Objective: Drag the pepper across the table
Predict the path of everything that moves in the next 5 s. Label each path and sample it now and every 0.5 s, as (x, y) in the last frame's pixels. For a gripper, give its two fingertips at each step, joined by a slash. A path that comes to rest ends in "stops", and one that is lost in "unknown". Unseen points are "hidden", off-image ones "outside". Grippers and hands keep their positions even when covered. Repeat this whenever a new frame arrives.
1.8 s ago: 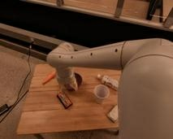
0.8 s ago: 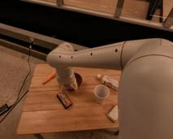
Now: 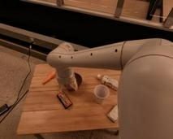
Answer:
robot's right gripper: (60, 91)/(77, 89) (60, 91)/(77, 89) (60, 91)/(77, 89) (56, 92)/(74, 91) (42, 95)/(60, 94) (27, 98)/(45, 95) (22, 99)/(39, 96) (22, 99)/(40, 96) (22, 99)/(40, 96) (21, 97)/(39, 95) (22, 87)/(39, 86)

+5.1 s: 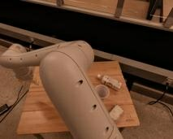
robot's right gripper: (23, 85)/(40, 85) (27, 81)/(42, 82) (28, 78)/(42, 80) (28, 78)/(42, 80) (33, 76)/(46, 78) (35, 77)/(48, 80) (35, 79)/(48, 81) (36, 81)/(49, 82) (38, 81)/(50, 83) stops

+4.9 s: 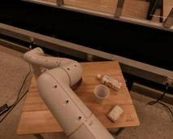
robot's right gripper: (38, 82)/(50, 84) (41, 83)/(49, 84) (44, 83)/(46, 84) (42, 85)/(44, 85) (36, 87)/(38, 87) (31, 91)/(33, 90) (27, 93)/(29, 93) (23, 95)/(26, 94) (15, 97)/(30, 92) (13, 97)/(31, 91) (13, 97)/(31, 91)

